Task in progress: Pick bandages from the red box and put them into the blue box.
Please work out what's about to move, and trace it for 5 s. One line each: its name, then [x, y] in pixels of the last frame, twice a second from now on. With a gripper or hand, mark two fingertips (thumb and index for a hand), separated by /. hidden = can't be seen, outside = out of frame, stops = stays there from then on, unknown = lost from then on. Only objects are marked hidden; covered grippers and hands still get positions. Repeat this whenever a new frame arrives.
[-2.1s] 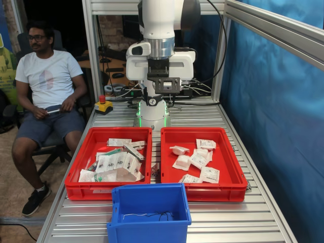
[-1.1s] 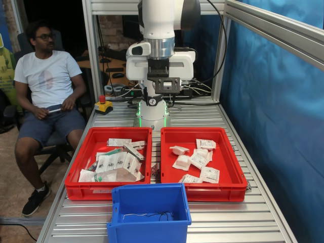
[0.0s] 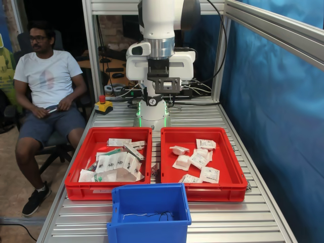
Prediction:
gripper: [147, 100]/[172, 101] [147, 100]/[172, 101] [147, 100]/[172, 101] [147, 107]/[171, 108] [147, 116]/[170, 118] [146, 124]/[167, 125] [150, 131]/[172, 132] [162, 135]/[184, 135] [170, 135]/[192, 134] [176, 135]/[197, 133] [181, 135]/[202, 133]

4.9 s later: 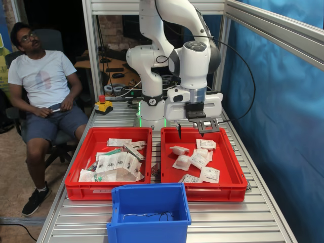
white marker pen: [55, 110] [60, 109] [64, 108] [67, 108] stops
hand on the left: [52, 110]/[51, 114] [59, 109]/[57, 113] [63, 108]/[61, 112] [67, 107]/[65, 112] stops
hand on the right: [61, 107]/[62, 111] [65, 104]/[67, 109] [67, 104]/[70, 108] stops
gripper: [181, 134]/[201, 133] [184, 137]/[204, 135] [182, 145]/[203, 143] [177, 151]/[197, 149] [175, 152]/[195, 151] [176, 152]/[196, 151] [176, 152]/[197, 150] [178, 152]/[198, 150] [185, 151]/[205, 149] [188, 150]/[208, 147] [185, 150]/[204, 148]

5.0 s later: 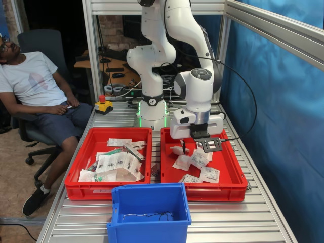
hand on the right: [68, 103]/[73, 107] [68, 103]/[73, 107] [68, 103]/[73, 107] [69, 103]/[73, 107] [69, 103]/[73, 107] [69, 103]/[73, 107] [69, 103]/[73, 107] [69, 103]/[73, 107] [69, 103]/[73, 107] [69, 103]/[73, 107] [81, 92]/[85, 94]
gripper: [185, 150]/[204, 148] [182, 150]/[201, 148] [178, 151]/[196, 149] [177, 151]/[195, 149] [175, 151]/[193, 149] [171, 151]/[190, 150] [170, 152]/[189, 150] [170, 152]/[189, 150] [170, 152]/[188, 151] [169, 153]/[188, 152] [168, 158]/[187, 158]

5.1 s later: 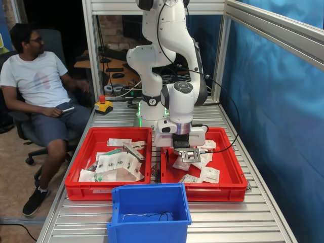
white bandage packet, clear side up: [182, 162] [182, 162] [182, 162] [182, 162] [183, 162] [185, 162] [186, 161] [188, 162] [190, 162] stops
white bandage packet with printed label: [199, 161] [200, 161] [200, 161] [200, 161] [201, 161] [203, 161] [204, 161] [208, 161] [211, 161] [214, 162] [217, 162]
white marker pen: [67, 110] [60, 112] [55, 113] [51, 114] hidden hidden hidden [3, 111] [29, 110] [55, 106] [75, 100]
black smartphone: [114, 70] [114, 70] [87, 78] [61, 98] [59, 102] [56, 101] [52, 100] [69, 95] [74, 92] [76, 88] [74, 84]
hand on the left: [62, 111]/[60, 115] [54, 112]/[52, 116] [50, 113]/[48, 117] [30, 110]/[27, 115] [7, 106]/[1, 111] [6, 106]/[1, 110] [5, 106]/[1, 110] [6, 110]/[7, 116] [34, 109]/[38, 114] [57, 106]/[61, 110] [75, 100]/[78, 104]
hand on the right: [84, 89]/[88, 90] [109, 68]/[116, 66] [86, 76]/[89, 77] [60, 92]/[61, 101] [58, 96]/[64, 105] [56, 96]/[59, 104] [53, 96]/[55, 103] [69, 90]/[67, 98] [71, 88]/[71, 96] [72, 85]/[72, 93] [69, 81]/[70, 89]
gripper: [169, 159]/[188, 158] [169, 160]/[188, 159] [169, 161]/[188, 160] [169, 161]/[188, 160] [171, 161]/[190, 160] [173, 161]/[192, 160] [175, 161]/[194, 159] [178, 161]/[197, 159] [182, 160]/[200, 158] [185, 160]/[204, 157] [190, 159]/[208, 156]

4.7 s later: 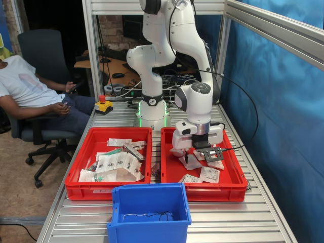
white marker pen: [65, 105] [83, 96] [80, 95] [77, 94] [77, 94] [77, 94] [77, 95] [77, 95] [76, 96] [73, 97] [71, 99]
hand on the left: [66, 105]/[69, 108] [81, 97]/[84, 101] [80, 98]/[82, 102] [78, 99]/[80, 102] [78, 99]/[80, 102] [78, 99]/[80, 103] [78, 99]/[80, 103] [78, 99]/[80, 103] [77, 100]/[79, 104] [74, 101]/[76, 105] [72, 102]/[74, 106]
gripper: [187, 160]/[205, 157] [192, 159]/[209, 155] [194, 158]/[212, 154] [194, 158]/[211, 154] [192, 157]/[209, 154] [191, 157]/[208, 153] [190, 157]/[207, 153] [190, 157]/[207, 153] [190, 157]/[207, 153] [189, 157]/[206, 154] [191, 157]/[202, 155]

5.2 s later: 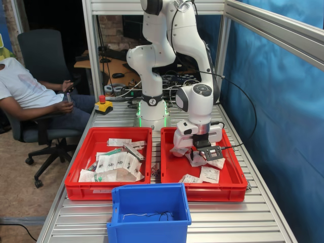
white bandage packet, clear side up: [196, 159] [196, 159] [196, 159] [196, 159] [192, 152] [183, 143] [169, 134] [155, 131] [151, 144] [147, 165] [143, 170]
white marker pen: [69, 99] [62, 101] [56, 104] [55, 105] [56, 106] [56, 107] [56, 107] [57, 106] [64, 98] [66, 91] [64, 92]
black smartphone: [73, 85] [74, 87] [75, 88] [75, 88] [75, 88] [75, 88] [75, 88] [75, 89] [75, 92] [73, 93] [71, 95]
hand on the left: [70, 103]/[72, 107] [64, 104]/[67, 108] [59, 106]/[62, 110] [58, 106]/[62, 110] [58, 105]/[62, 109] [58, 105]/[61, 109] [57, 106]/[61, 110] [57, 105]/[61, 109] [63, 100]/[66, 104] [67, 95]/[71, 100] [65, 97]/[70, 102]
hand on the right: [70, 81]/[70, 90] [71, 82]/[71, 91] [72, 83]/[71, 92] [72, 83]/[71, 92] [72, 83]/[71, 92] [72, 83]/[71, 92] [73, 83]/[71, 92] [73, 84]/[72, 92] [73, 86]/[72, 95] [68, 86]/[69, 94] [66, 89]/[68, 96]
gripper: [192, 156]/[200, 155] [195, 156]/[198, 155] [195, 156]/[198, 155] [195, 156]/[198, 155] [190, 149]/[193, 149] [182, 137]/[185, 137] [166, 133]/[170, 133] [152, 124]/[156, 124] [149, 143]/[153, 143] [144, 162]/[148, 163] [140, 164]/[145, 164]

